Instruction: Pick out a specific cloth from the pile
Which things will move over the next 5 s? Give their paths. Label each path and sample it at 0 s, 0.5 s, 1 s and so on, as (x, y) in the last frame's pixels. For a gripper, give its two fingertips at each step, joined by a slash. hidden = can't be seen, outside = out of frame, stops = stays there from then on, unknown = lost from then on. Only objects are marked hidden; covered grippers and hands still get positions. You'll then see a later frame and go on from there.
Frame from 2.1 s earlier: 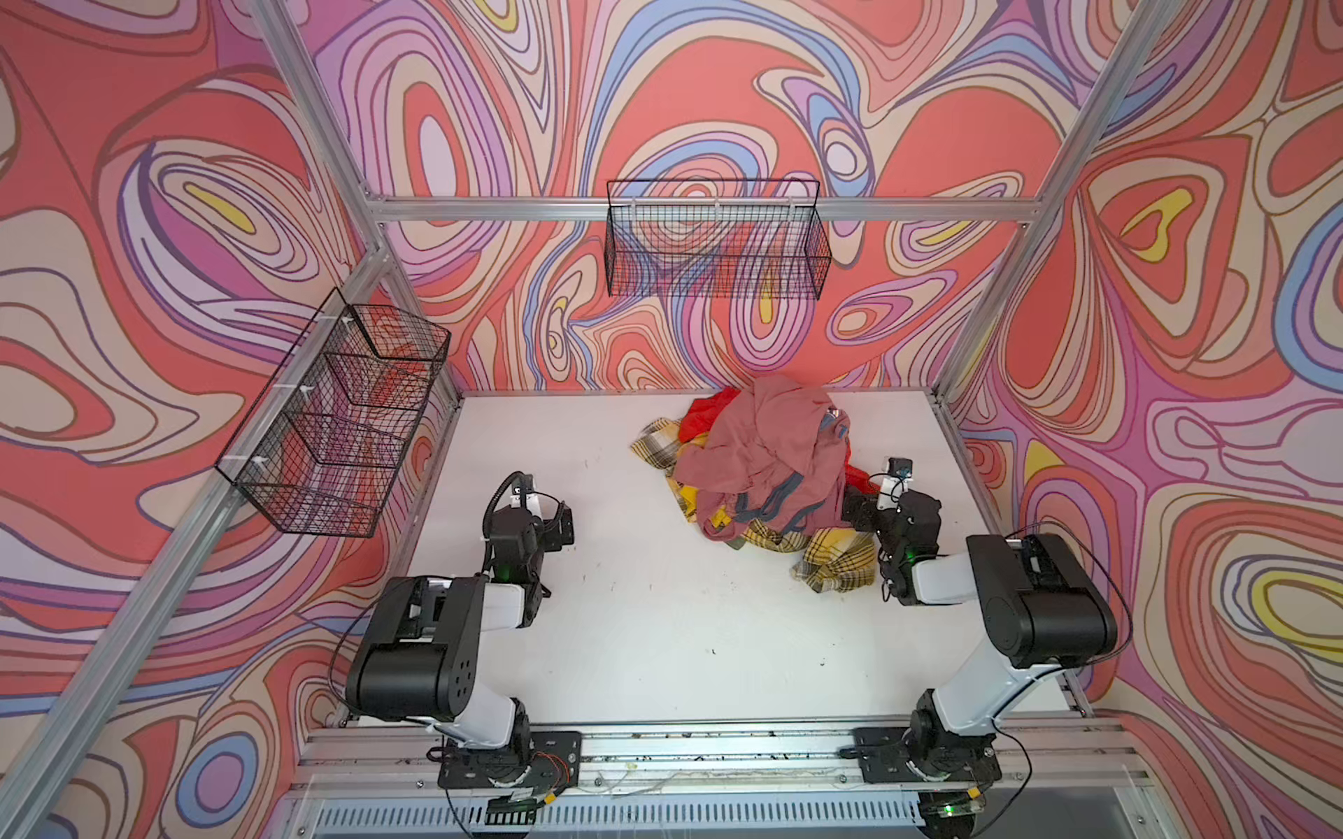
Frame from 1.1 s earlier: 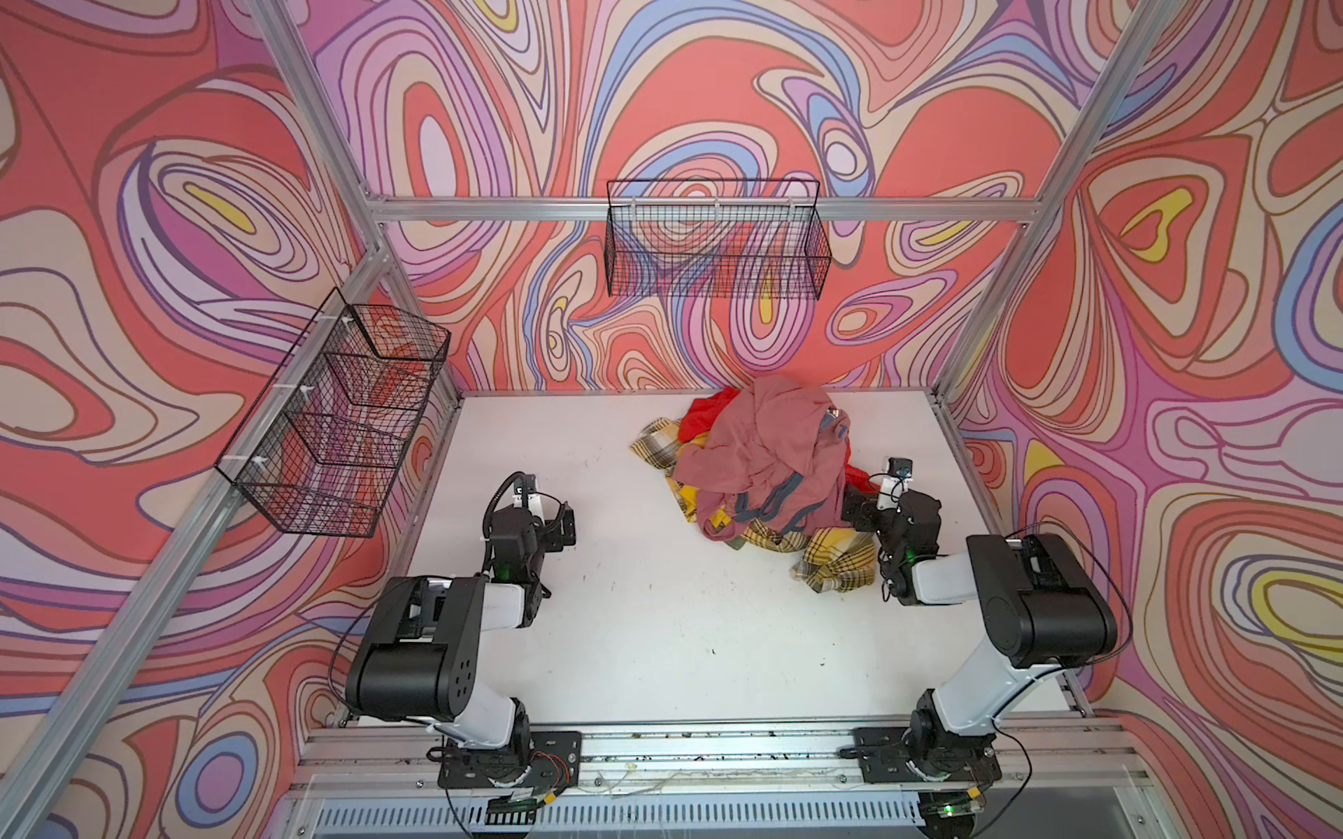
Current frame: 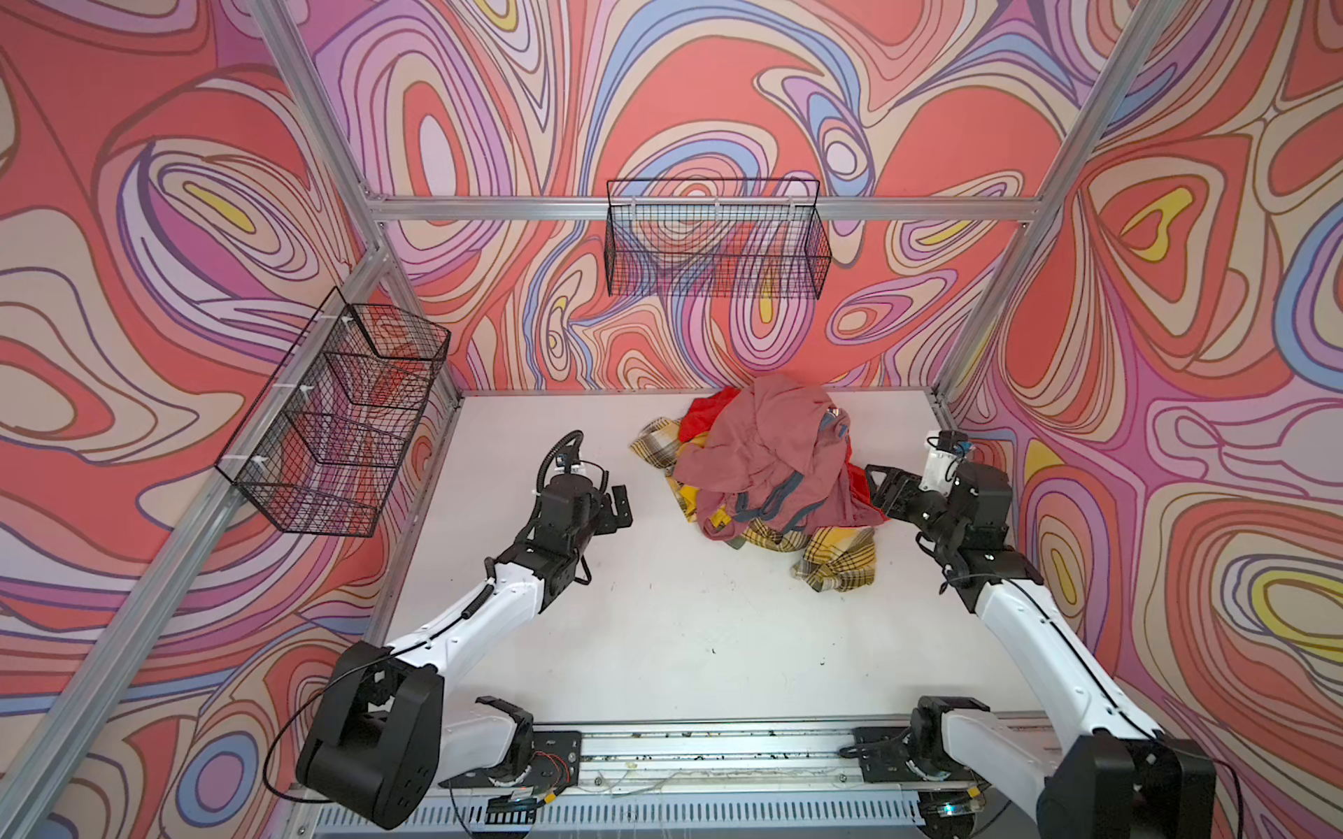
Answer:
robot's left gripper: (573, 496)/(623, 489) (578, 526)/(626, 516) (558, 543)/(607, 529) (552, 550)/(603, 535) (555, 553)/(605, 540) (557, 557)/(607, 544) (570, 559)/(619, 548) (627, 520)/(673, 523) (708, 472)/(738, 483) (727, 469)/(748, 479) (743, 474)/(754, 480)
robot's right gripper: (866, 468)/(896, 477) (771, 523)/(801, 512) (697, 550)/(719, 528) (700, 554)/(716, 536) (711, 535)/(714, 532) (712, 522)/(713, 522) (722, 494)/(723, 494) (734, 465)/(735, 465) (747, 465)/(748, 465) stops

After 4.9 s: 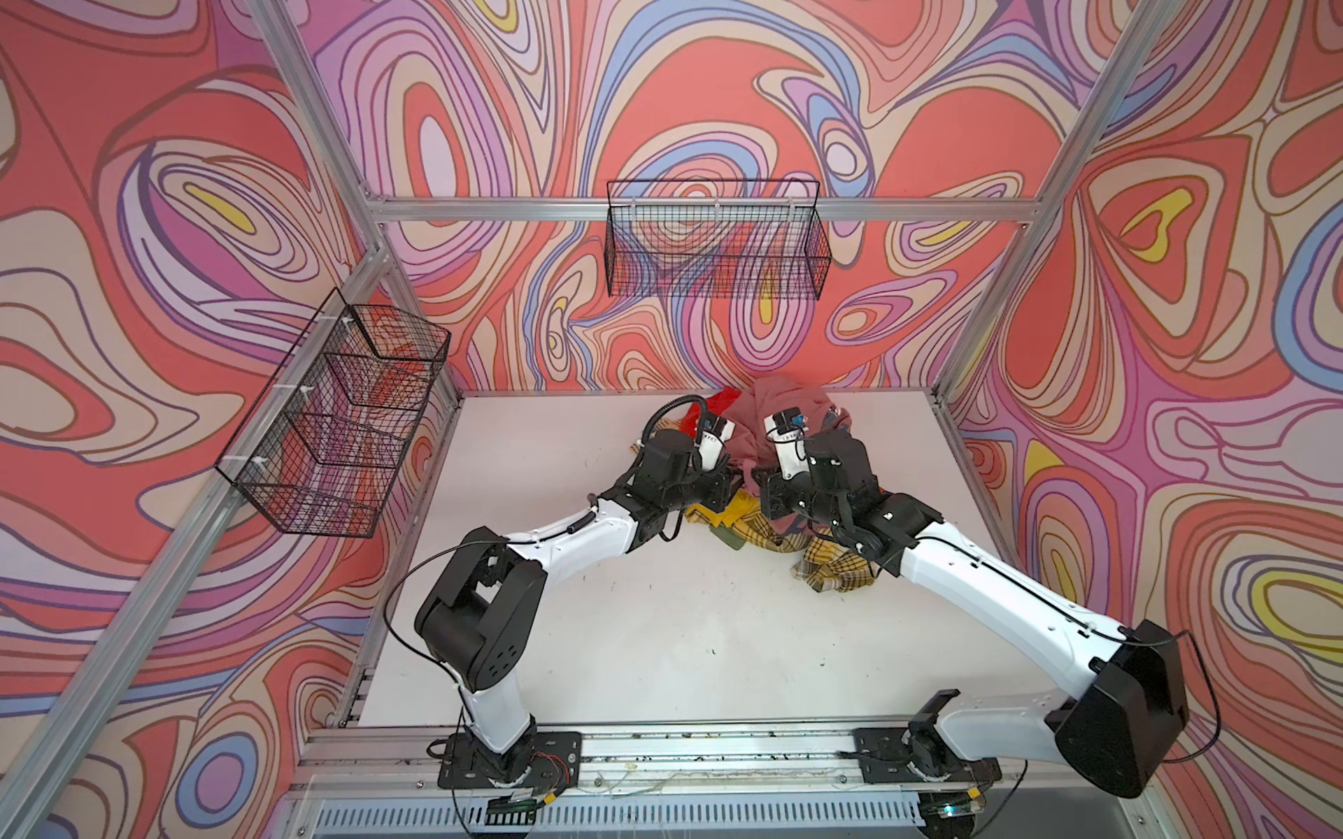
small dusty pink cloth: (762, 436) (762, 436) (762, 436) (760, 438) (761, 438) (755, 437) (747, 432) (734, 425) (717, 405) (670, 414) (575, 485)
robot's left gripper: (735, 468)/(749, 475) (752, 477)/(753, 478) (739, 475)/(740, 475) (725, 482)/(726, 482) (730, 461)/(732, 462) (736, 410)/(737, 410) (717, 393)/(718, 394) (696, 344)/(698, 345) (680, 315)/(682, 316) (640, 278)/(642, 279) (580, 286)/(582, 287)
robot's right gripper: (753, 471)/(754, 471) (755, 475)/(756, 475) (769, 478)/(804, 475) (774, 498)/(804, 499) (770, 503)/(798, 508) (774, 499)/(802, 506) (774, 500)/(804, 507) (774, 498)/(806, 507) (774, 494)/(808, 502) (778, 497)/(814, 507) (780, 500)/(817, 510)

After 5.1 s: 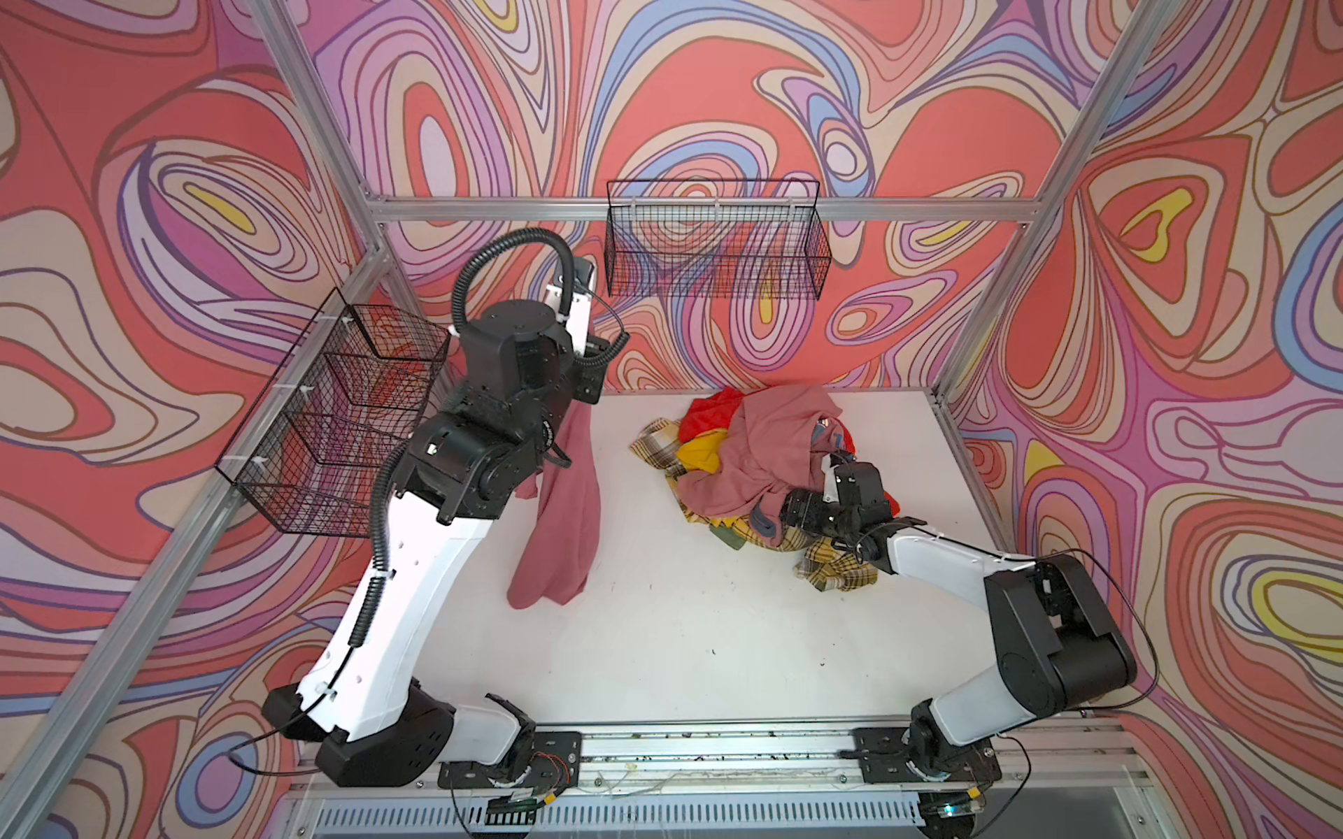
small dusty pink cloth: (556, 499) (561, 545) (567, 556) stops
robot's left gripper: (578, 321)/(581, 322) (548, 427)/(550, 427) (523, 490)/(525, 490) (519, 563)/(521, 563) (506, 598)/(544, 578) (471, 594)/(524, 562) (530, 553)/(587, 552) (567, 557)/(618, 568) (573, 565)/(622, 568) (592, 565)/(598, 565) (593, 552)/(597, 551)
robot's right gripper: (781, 501)/(817, 511) (791, 494)/(830, 502) (797, 498)/(836, 506) (798, 500)/(837, 508) (798, 501)/(837, 508) (801, 501)/(841, 508) (809, 494)/(850, 499) (816, 499)/(860, 504) stops

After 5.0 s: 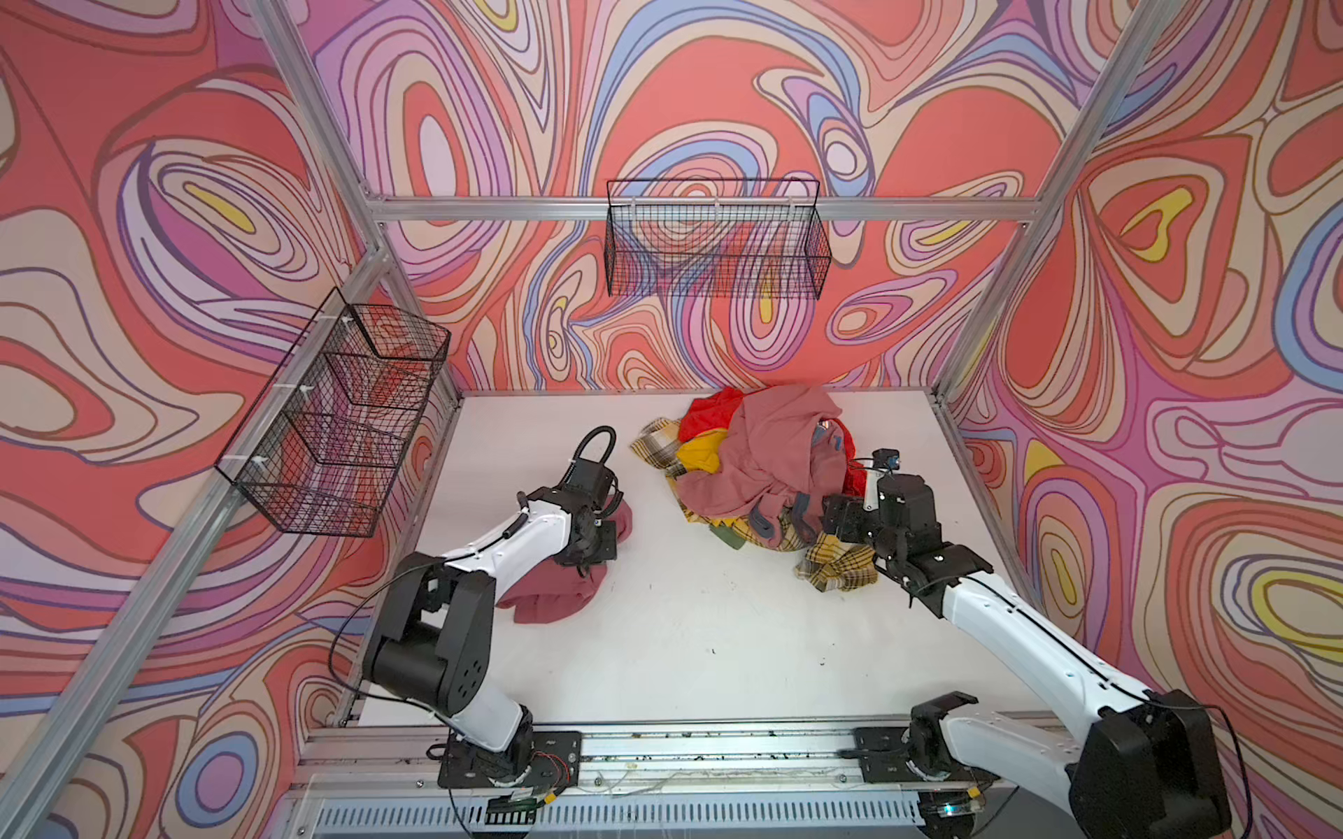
small dusty pink cloth: (564, 562) (573, 514) (554, 499) (544, 496) (546, 500) (546, 501) (546, 502) (542, 503) stops
robot's left gripper: (594, 555)/(598, 554) (567, 490)/(572, 489) (534, 461)/(539, 460) (538, 465)/(542, 465) (545, 492)/(549, 492) (546, 498)/(550, 497) (525, 516)/(567, 509) (518, 513)/(568, 501) (522, 511)/(575, 499) (501, 525)/(556, 512) (490, 521)/(545, 510)
robot's right gripper: (824, 500)/(871, 504) (824, 499)/(870, 503) (830, 497)/(877, 501) (835, 501)/(883, 504) (836, 501)/(887, 502) (836, 500)/(887, 501) (837, 499)/(889, 499) (845, 489)/(901, 490) (865, 486)/(921, 491) (866, 496)/(918, 503) (854, 498)/(903, 504)

